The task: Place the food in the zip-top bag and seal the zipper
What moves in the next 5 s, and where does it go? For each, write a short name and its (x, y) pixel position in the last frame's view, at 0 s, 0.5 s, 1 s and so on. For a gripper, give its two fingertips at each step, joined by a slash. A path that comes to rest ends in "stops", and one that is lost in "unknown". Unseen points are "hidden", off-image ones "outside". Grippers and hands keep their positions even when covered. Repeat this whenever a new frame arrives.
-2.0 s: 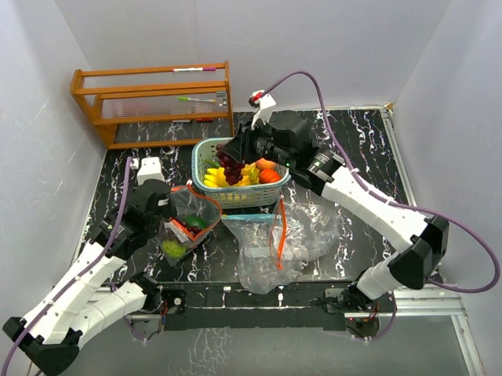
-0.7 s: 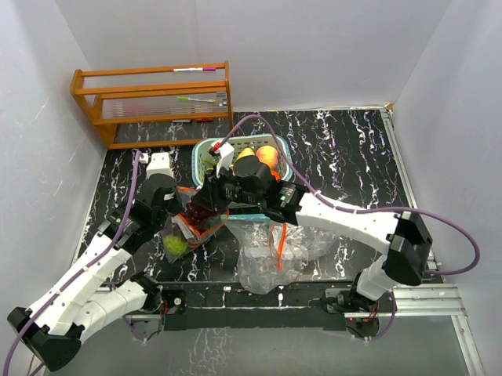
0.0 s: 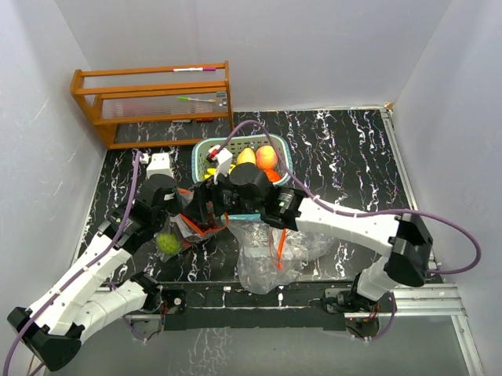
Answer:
dark red grape bunch: (198, 219) (197, 218) (195, 217) (194, 216) (192, 215) (202, 216) (204, 216) (205, 216) (206, 215) (207, 217) (208, 221)
orange-zipper bag with green fruit: (187, 223) (186, 223) (188, 223) (191, 222) (194, 222) (201, 225) (203, 225) (205, 225) (207, 225) stops
bumpy light green fruit: (169, 243) (168, 242) (173, 244) (183, 247) (193, 250) (193, 251) (195, 250) (197, 250) stops
dark green avocado: hidden hidden hidden hidden (201, 226) (211, 226) (214, 226) (217, 227) (220, 227) stops
robot's left gripper: (174, 195)/(174, 195) (171, 194)/(172, 194) (171, 195)/(172, 195) (169, 197)/(169, 197) (175, 196)/(177, 196) (187, 198)/(199, 195) (173, 187)/(200, 183) (162, 185)/(182, 182) (162, 187)/(182, 183) stops
robot's right gripper: (184, 209)/(201, 196) (216, 220)/(234, 212) (216, 225)/(228, 221) (209, 218)/(210, 217) (201, 208)/(202, 207) (218, 212)/(219, 212) (227, 210)/(228, 209) (224, 202)/(240, 191) (199, 174)/(218, 170) (202, 179)/(220, 177) (198, 190)/(210, 187)

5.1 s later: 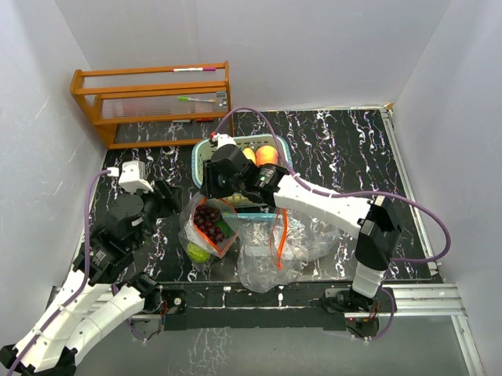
dark red grape bunch: (208, 222) (206, 223) (195, 211) (207, 217) (210, 223) (210, 230) (212, 233) (214, 236) stops
orange-zipper bag with green fruit: (208, 229) (206, 224) (215, 207) (225, 215) (228, 220) (227, 223) (228, 225) (229, 228) stops
bumpy light green fruit: (199, 251) (200, 248) (224, 228) (236, 232) (237, 236) (236, 240) (239, 241) stops
dark green avocado: (222, 229) (217, 224) (220, 206) (229, 212) (231, 212) (230, 213) (231, 214) (232, 215) (231, 218) stops
empty orange-zipper bag: (304, 233) (305, 233) (310, 232) (321, 233) stops
empty blue-zipper bag: (264, 251) (265, 250) (267, 246) (279, 244) stops
robot's left gripper: (163, 189)/(180, 186) (151, 186)/(179, 183) (142, 177)/(175, 178) (161, 177)/(187, 186) (190, 188)/(205, 207) (201, 194)/(209, 207) (213, 193)/(220, 207) (221, 201)/(221, 202) (222, 208)/(222, 208) (220, 212)/(220, 213) (220, 212)/(221, 213)
robot's right gripper: (202, 190)/(209, 189) (200, 184)/(201, 183) (199, 173)/(200, 172) (205, 195)/(205, 194) (209, 197)/(209, 196) (212, 198)/(212, 197) (215, 201)/(214, 200) (217, 202)/(217, 200) (222, 202)/(221, 191) (222, 207)/(221, 188) (215, 203)/(214, 186)

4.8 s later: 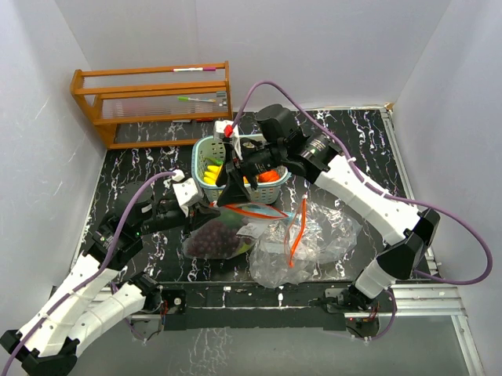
robot's left gripper: (220, 212)/(221, 213) (221, 212)/(221, 213) (220, 212)/(221, 213) (220, 213)/(220, 213) (219, 213)/(219, 214) (219, 213)/(219, 214) (216, 210)/(216, 211) (213, 209)/(213, 210) stops
robot's right gripper: (216, 203)/(215, 184) (212, 203)/(212, 188) (211, 199)/(212, 194) (212, 207)/(212, 192) (213, 212)/(212, 200) (212, 208)/(211, 204) (212, 208)/(211, 205) (214, 211)/(214, 208) (215, 212)/(216, 199) (211, 207)/(210, 190) (208, 206)/(208, 196)

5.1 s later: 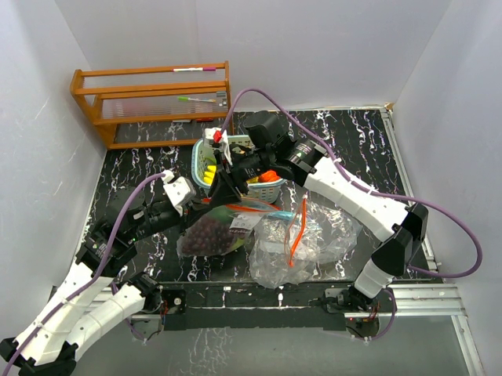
dark red grape bunch: (205, 237) (204, 238) (197, 236) (195, 232) (187, 228) (178, 225) (170, 218) stops
orange-zipper bag with green fruit: (217, 228) (216, 227) (208, 224) (205, 221) (196, 217) (188, 213) (177, 203) stops
bumpy light green fruit: (233, 241) (231, 240) (225, 237) (223, 233) (215, 229) (207, 225) (196, 210) (202, 216) stops
dark green avocado: (222, 218) (220, 217) (213, 213) (209, 208) (199, 203) (189, 198) (177, 188) (181, 192) stops
robot's left gripper: (212, 205)/(212, 206) (209, 204)/(210, 205) (204, 200)/(205, 200) (198, 194)/(199, 195) (182, 183)/(183, 184) (170, 178)/(171, 178) (160, 174)/(161, 174) stops
robot's right gripper: (208, 205)/(208, 196) (208, 201)/(208, 197) (211, 202)/(211, 199) (216, 195)/(216, 192) (224, 195)/(225, 192) (238, 190)/(240, 187) (245, 196)/(249, 188) (232, 181)/(241, 160) (222, 177)/(227, 155) (219, 173)/(220, 162) (215, 176)/(216, 166)

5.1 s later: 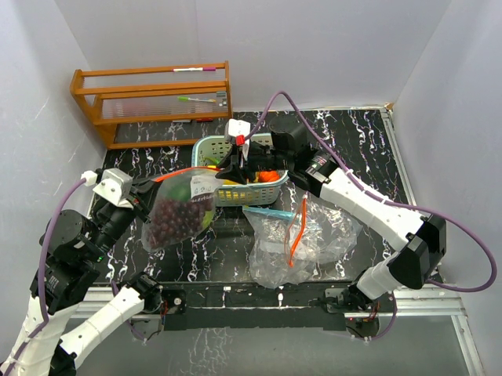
dark red grape bunch: (175, 220) (168, 220) (167, 223) (166, 225) (164, 224) (160, 219) (161, 209) (168, 201) (164, 205) (167, 209) (171, 211)
orange-zipper bag with green fruit: (181, 206) (176, 207) (174, 211) (173, 212) (172, 212) (166, 206) (165, 193) (170, 184) (168, 190) (174, 197) (178, 199)
bumpy light green fruit: (202, 217) (198, 217) (196, 220) (195, 222) (194, 221) (186, 211) (178, 205) hidden hidden hidden hidden
dark green avocado: (180, 193) (177, 192) (175, 195) (174, 196) (172, 195) (162, 190) (154, 186) hidden (159, 186) (166, 188) (176, 186)
robot's left gripper: (162, 174)/(163, 175) (161, 175)/(162, 175) (159, 175)/(160, 176) (154, 175)/(155, 176) (153, 176)/(154, 176) (147, 170)/(148, 171) (144, 153)/(145, 153) (146, 136)/(146, 136) (130, 153)/(147, 148) (137, 159)/(168, 152) (152, 159)/(182, 157)
robot's right gripper: (215, 175)/(216, 167) (215, 174)/(216, 171) (217, 177)/(218, 174) (222, 181)/(223, 178) (224, 180)/(225, 177) (224, 190)/(234, 161) (233, 177)/(250, 151) (243, 183)/(261, 157) (245, 188)/(264, 164) (255, 185)/(282, 174) (287, 202)/(311, 205)

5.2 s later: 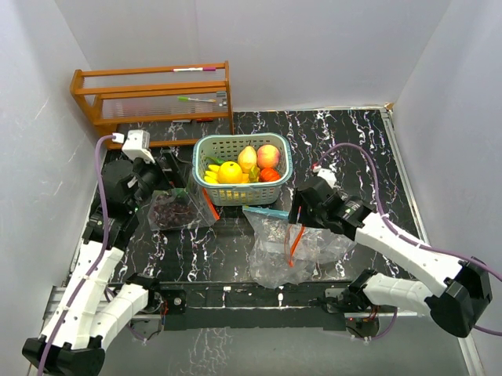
empty orange-zipper bag: (322, 233) (321, 234) (319, 234) (316, 225) (312, 214) (310, 209) (311, 211) (297, 204) (281, 199) (272, 201) (271, 205)
robot's left gripper: (163, 163)/(190, 162) (191, 171)/(211, 176) (205, 179)/(220, 186) (214, 186)/(227, 192) (260, 210)/(272, 219) (278, 208)/(294, 217) (287, 209)/(299, 216) (273, 201)/(274, 202) (245, 185)/(246, 185) (243, 186)/(244, 186) (246, 190)/(246, 190)
robot's right gripper: (290, 216)/(308, 219) (292, 228)/(310, 233) (294, 233)/(301, 235) (299, 226)/(300, 226) (298, 201)/(299, 201) (299, 203)/(300, 203) (301, 205)/(303, 205) (313, 206)/(314, 207) (324, 210)/(325, 211) (299, 195)/(314, 197) (287, 193)/(301, 194)

